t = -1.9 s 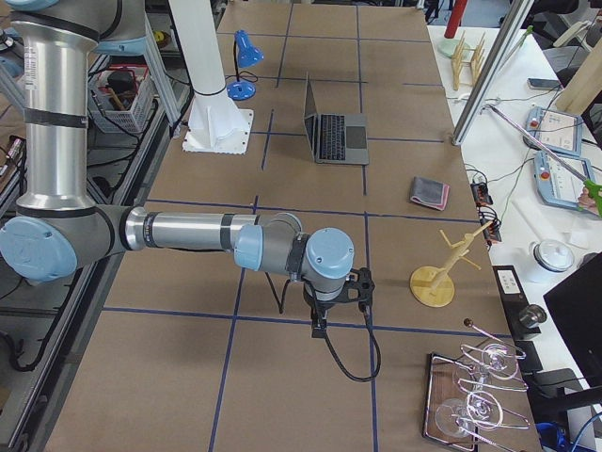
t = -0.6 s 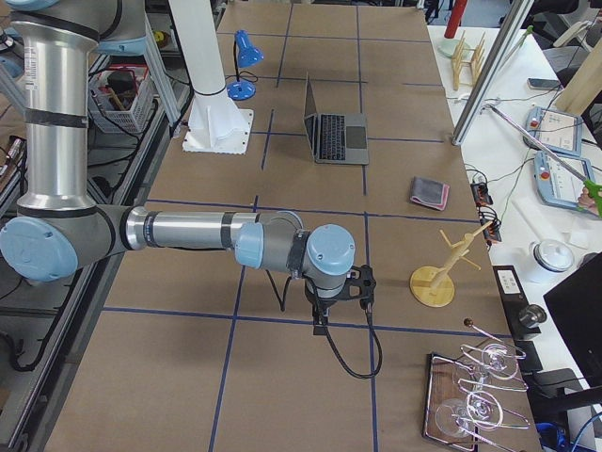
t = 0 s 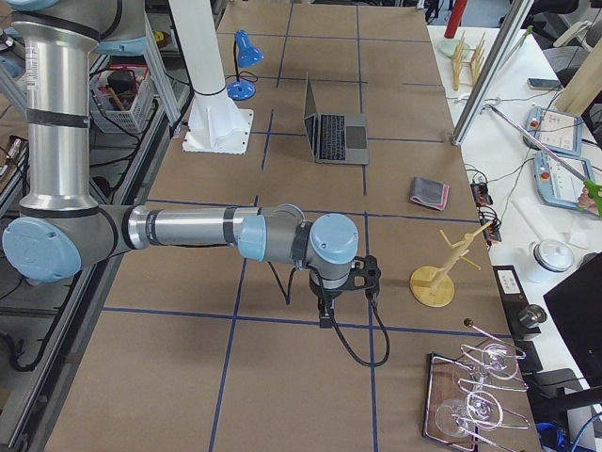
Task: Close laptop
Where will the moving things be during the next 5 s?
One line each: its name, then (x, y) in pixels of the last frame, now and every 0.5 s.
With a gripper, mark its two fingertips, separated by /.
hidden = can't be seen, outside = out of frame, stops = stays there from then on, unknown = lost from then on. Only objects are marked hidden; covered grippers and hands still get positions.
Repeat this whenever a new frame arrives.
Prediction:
robot's left gripper: outside outside outside/(344, 4) (327, 24)/(328, 27) (309, 49)/(310, 52) (296, 64)/(296, 64) (293, 83)/(293, 83) (295, 90)/(295, 90) (309, 88)/(309, 88) (331, 89)/(331, 90) (340, 97)/(340, 98)
robot's right gripper: (324, 284)/(325, 319) (336, 254)/(341, 288) (339, 198)/(342, 230) (322, 140)/(320, 166) (299, 123)/(297, 133) (282, 116)/(282, 116) (286, 115)/(286, 115) (296, 116)/(296, 116) (308, 116)/(308, 116) (323, 115)/(323, 115) (340, 125)/(340, 125)

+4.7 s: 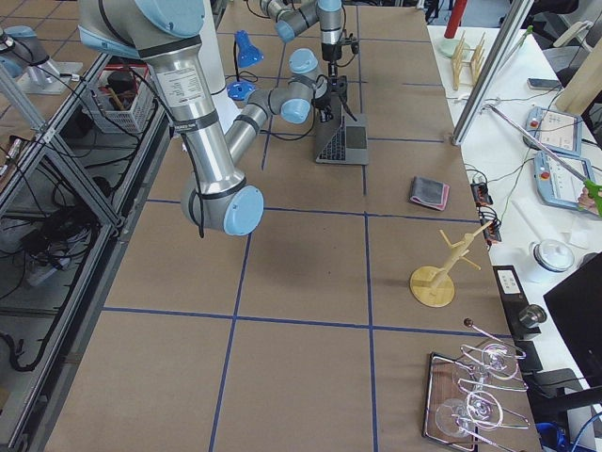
robot's left gripper: (336, 92)/(336, 92) (343, 101)/(343, 101) (350, 109)/(350, 109) (358, 114)/(358, 114) (360, 119)/(360, 119) (364, 113)/(364, 114) (366, 73)/(369, 79) (364, 27)/(362, 36) outside/(357, 4) outside outside
robot's right gripper: (331, 119)/(331, 119) (345, 126)/(345, 126) (353, 129)/(353, 129) (360, 132)/(360, 132) (369, 129)/(369, 129) (372, 126)/(372, 129) (372, 135)/(371, 155) (359, 185)/(367, 207) (343, 251)/(354, 280) (335, 280)/(343, 313) (328, 290)/(332, 324)

